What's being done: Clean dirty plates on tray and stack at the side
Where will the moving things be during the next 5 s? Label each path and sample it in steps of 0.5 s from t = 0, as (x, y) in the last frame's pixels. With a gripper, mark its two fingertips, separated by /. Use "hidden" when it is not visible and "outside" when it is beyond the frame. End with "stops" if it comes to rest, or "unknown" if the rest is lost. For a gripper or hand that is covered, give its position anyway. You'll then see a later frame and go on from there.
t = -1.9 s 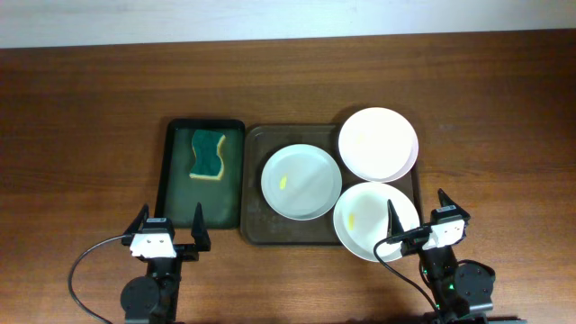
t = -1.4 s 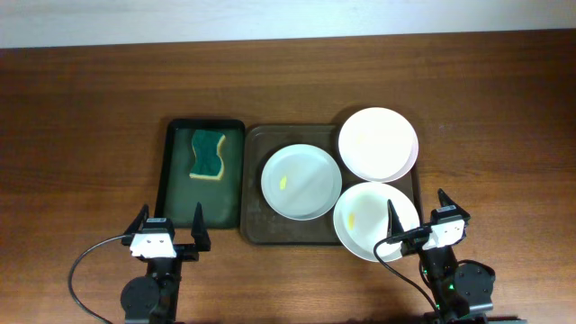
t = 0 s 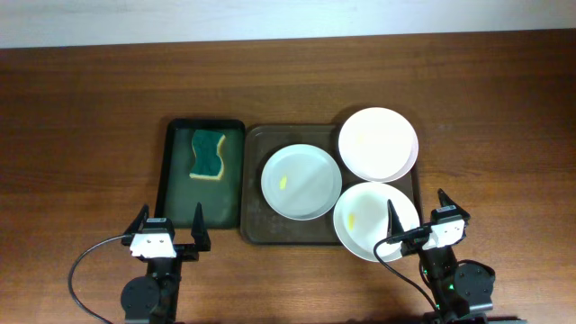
robot's left gripper: (149, 206)/(197, 204) (154, 204)/(202, 205) (122, 192)/(183, 197) (153, 150)/(199, 153) (175, 149)/(202, 146) (180, 149)/(206, 146) stops
robot's right gripper: (391, 201)/(437, 191) (392, 198)/(434, 194) (409, 186)/(456, 180) (370, 139)/(410, 145) (338, 164)/(368, 165) (339, 172)/(350, 172) (331, 187)/(339, 186) (326, 175)/(337, 174) (337, 179)/(349, 179) (340, 184)/(347, 184) (327, 176)/(337, 176)

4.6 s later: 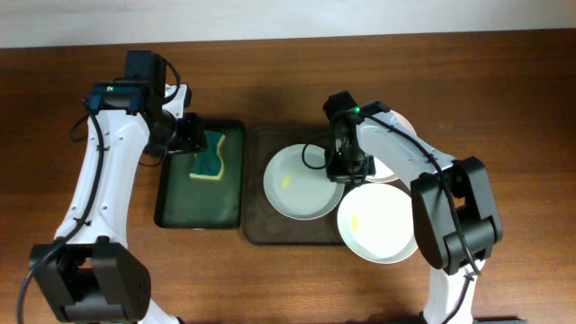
robot's left gripper: (181, 148)/(206, 145) (181, 146)/(205, 143) (191, 143)/(197, 143) (186, 144)/(203, 142) stops
robot's right gripper: (341, 181)/(343, 181) (326, 176)/(336, 176) (318, 152)/(350, 156) (341, 145)/(353, 149) (329, 175)/(347, 174) (327, 179)/(338, 179) (329, 176)/(340, 177) (330, 180)/(338, 181) stops

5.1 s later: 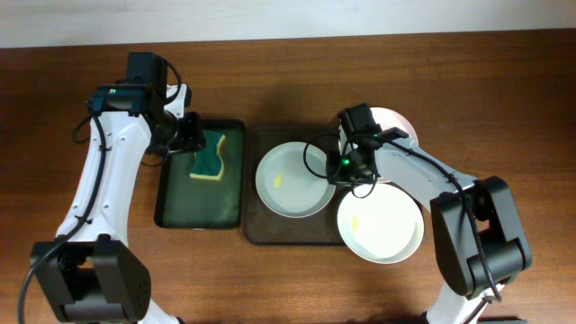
green and yellow sponge: (208, 155) (208, 155) (208, 155) (208, 155) (208, 155) (207, 156) (206, 157) (205, 158) (199, 134) (195, 122) (197, 128)
robot's left gripper: (184, 147)/(205, 143) (184, 148)/(205, 144) (195, 151)/(221, 149) (191, 154)/(221, 153) (193, 158)/(218, 156) (204, 156)/(209, 156) (195, 158)/(217, 156) (204, 160)/(204, 160) (188, 124)/(188, 124) (189, 122)/(189, 122) (189, 128)/(189, 128)

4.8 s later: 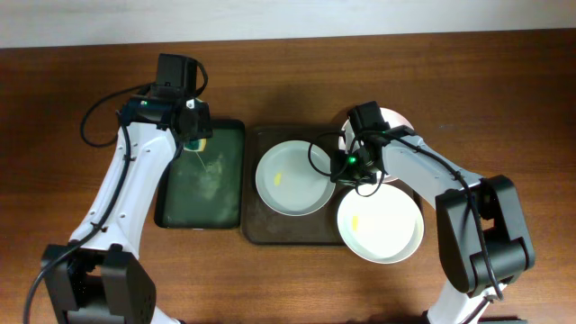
green and yellow sponge: (194, 125) (200, 132) (203, 139) (203, 139) (203, 144) (218, 149) (254, 154) (274, 167) (278, 174) (273, 176) (236, 158)
robot's left gripper: (189, 126)/(189, 126) (189, 133)/(189, 133) (196, 137)/(196, 137) (196, 137)/(196, 137) (198, 141)/(198, 141) (210, 139)/(210, 139) (266, 151)/(266, 151) (275, 166)/(275, 166) (282, 175)/(282, 175) (297, 187)/(297, 187) (277, 128)/(277, 128)

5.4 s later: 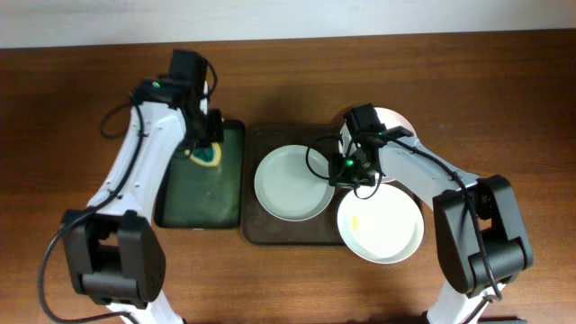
green and yellow sponge: (207, 143) (209, 160) (209, 168) (210, 162) (206, 153) (197, 145) (189, 148) (181, 154) stops
light blue plate: (294, 183) (294, 183) (293, 183) (290, 172) (288, 159) (288, 153) (281, 141) (242, 121) (209, 109) (202, 106) (205, 115)
robot's left gripper: (206, 140)/(206, 140) (205, 166)/(205, 166) (205, 171)/(205, 171) (206, 162)/(206, 162) (204, 154)/(204, 154) (190, 137)/(190, 137) (185, 151)/(185, 151) (174, 157)/(174, 157) stops
robot's right gripper: (332, 182)/(332, 182) (326, 182)/(338, 183) (329, 184)/(329, 184) (330, 169)/(330, 169) (328, 153)/(328, 153) (329, 152)/(329, 152) (327, 142)/(327, 142) (283, 122)/(284, 122) (235, 96)/(236, 96) (238, 88)/(238, 88) (238, 95)/(238, 95)

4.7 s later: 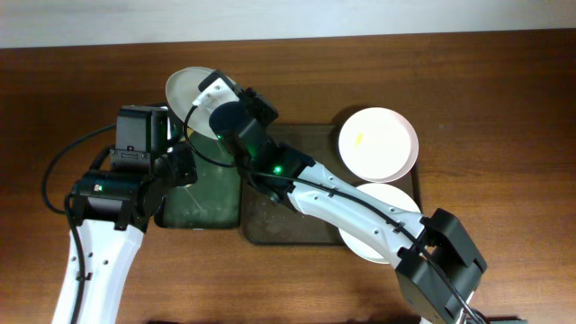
light blue plate: (203, 105) (212, 120) (278, 127) (448, 127) (482, 162) (479, 176) stops
white plate with yellow stain: (380, 223) (380, 223) (380, 223) (380, 223) (380, 223) (380, 223) (380, 223) (380, 223) (381, 222) (374, 216) (337, 198)
robot's right gripper: (238, 88)/(238, 88) (250, 101)/(251, 100) (304, 121)/(304, 121) (502, 148)/(503, 148) (531, 184)/(531, 184) (497, 183)/(521, 205) (441, 195)/(462, 205) (427, 232)/(444, 242) (419, 234)/(432, 242) (415, 232)/(415, 232) (366, 207)/(367, 207)

